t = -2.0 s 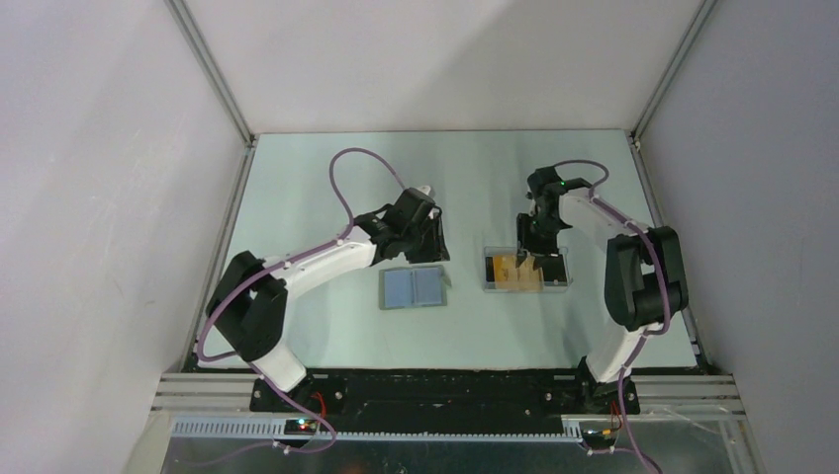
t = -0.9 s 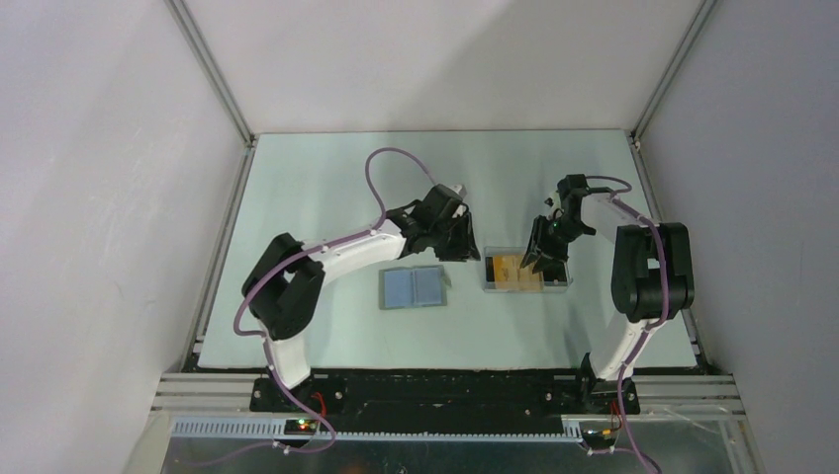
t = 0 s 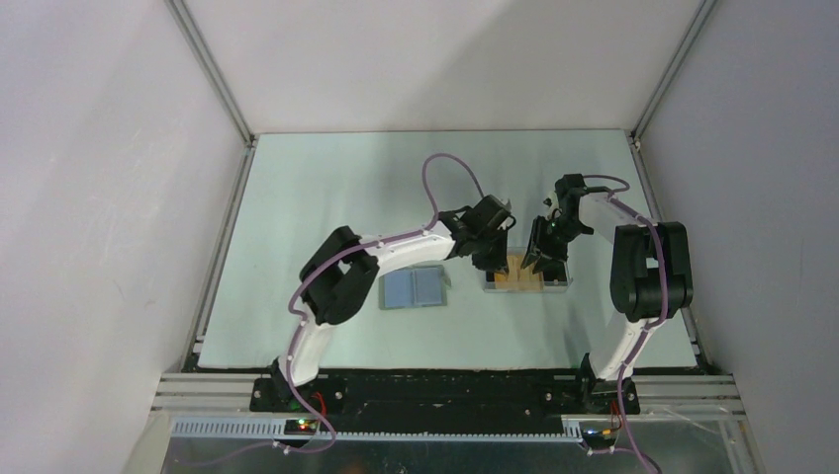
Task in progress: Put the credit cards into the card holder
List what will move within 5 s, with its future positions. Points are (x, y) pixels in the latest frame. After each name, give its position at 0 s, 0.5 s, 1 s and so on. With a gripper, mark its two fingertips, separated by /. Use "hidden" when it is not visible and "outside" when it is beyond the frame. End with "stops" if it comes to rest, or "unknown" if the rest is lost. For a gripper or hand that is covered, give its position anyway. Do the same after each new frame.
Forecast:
robot's left gripper: (505, 271)/(508, 271) (503, 273)/(503, 273) (508, 271)/(508, 271) (508, 271)/(508, 271) (509, 271)/(509, 271) (509, 272)/(509, 272) (509, 272)/(509, 272) (508, 272)/(508, 272) (507, 272)/(507, 272) (492, 271)/(494, 271) (489, 247)/(492, 247)
robot's right gripper: (523, 268)/(532, 272) (520, 268)/(528, 272) (520, 268)/(528, 272) (521, 269)/(532, 273) (522, 268)/(531, 273) (521, 269)/(529, 273) (520, 273)/(531, 277) (519, 270)/(525, 274) (518, 270)/(518, 270) (510, 265)/(510, 265) (502, 264)/(502, 264)

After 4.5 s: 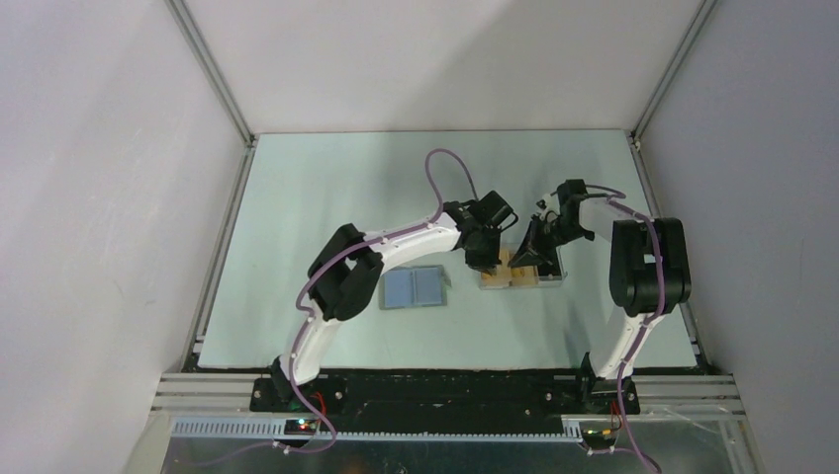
robot's left gripper: (492, 271)/(493, 271) (489, 246)/(492, 246) (478, 247)/(482, 247) (484, 249)/(488, 249) (486, 260)/(490, 260) (482, 250)/(487, 250) (446, 261)/(456, 260) (434, 260)/(446, 258) stops
robot's right gripper: (509, 265)/(509, 265) (502, 263)/(502, 263) (502, 256)/(502, 256) (506, 259)/(517, 265) (496, 269)/(512, 272) (515, 269)/(515, 269) (498, 262)/(521, 264) (485, 266)/(513, 265) (492, 271)/(513, 269) stops

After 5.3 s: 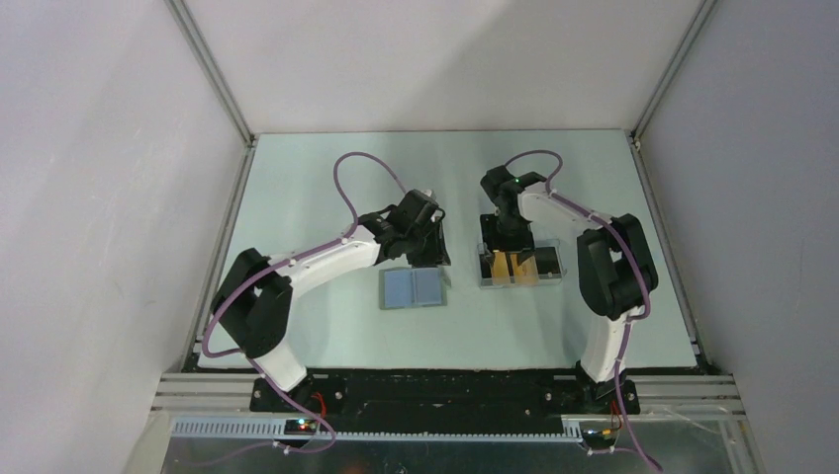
orange credit card: (501, 267) (501, 267) (502, 267) (504, 267) (507, 267) (513, 268) stops
robot's left gripper: (438, 262)/(448, 261) (439, 264)/(449, 262) (455, 262)/(466, 260) (478, 267)/(489, 266) (487, 268)/(490, 268) (487, 268)/(489, 267) (487, 268)/(489, 268) (487, 267)/(489, 267) (487, 267)/(488, 266) stops
robot's right gripper: (494, 265)/(518, 263) (501, 266)/(522, 266) (519, 265)/(521, 265) (526, 266)/(526, 266) (520, 264)/(527, 263) (501, 269)/(527, 265) (520, 264)/(523, 264) (529, 258)/(529, 258) (531, 258)/(540, 258) (531, 263)/(557, 263) (523, 276)/(532, 276)

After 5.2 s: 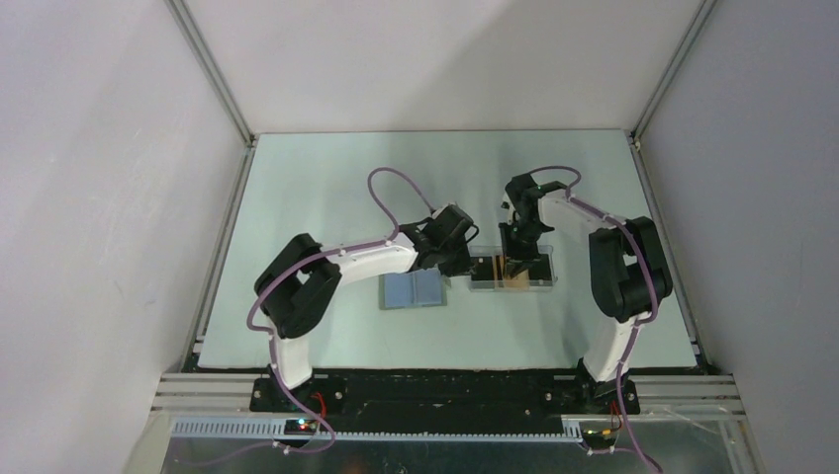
robot's right gripper: (506, 276)/(511, 276) (493, 274)/(514, 274) (483, 274)/(498, 274) (484, 263)/(507, 263) (496, 267)/(520, 266) (496, 271)/(520, 269) (496, 271)/(516, 271) (500, 264)/(507, 264) (491, 266)/(514, 265) stops

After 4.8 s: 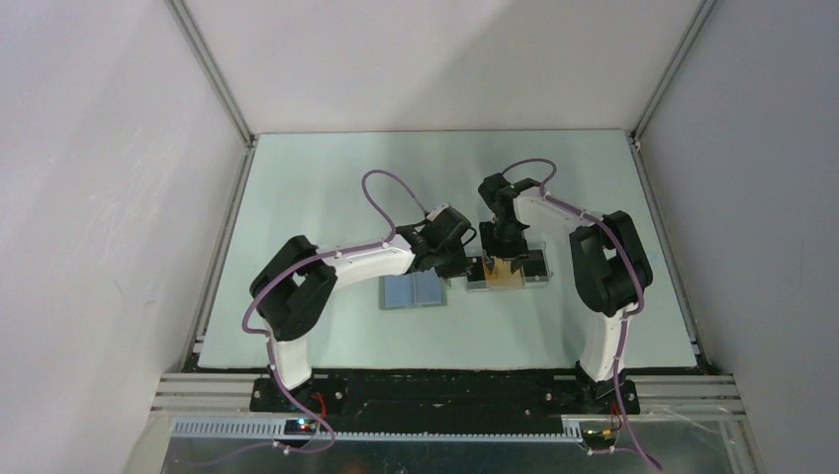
orange credit card: (510, 270) (510, 270) (510, 270) (510, 270) (510, 270) (510, 269) (509, 269) (530, 266) stops
robot's left gripper: (466, 271)/(468, 271) (467, 271)/(468, 271) (467, 271)/(468, 271) (467, 271)/(468, 271) (467, 271)/(468, 271) (467, 272)/(468, 271) (466, 270)/(468, 270) (453, 249)/(465, 245) (448, 247)/(462, 242) (504, 263)/(517, 260) (509, 270)/(517, 267)
robot's right gripper: (492, 273)/(512, 271) (488, 273)/(515, 271) (484, 271)/(511, 268) (483, 270)/(510, 267) (489, 272)/(508, 269) (491, 269)/(510, 266) (494, 262)/(514, 260) (495, 255)/(508, 255) (500, 249)/(526, 249) (523, 256)/(541, 259) (530, 263)/(534, 264)

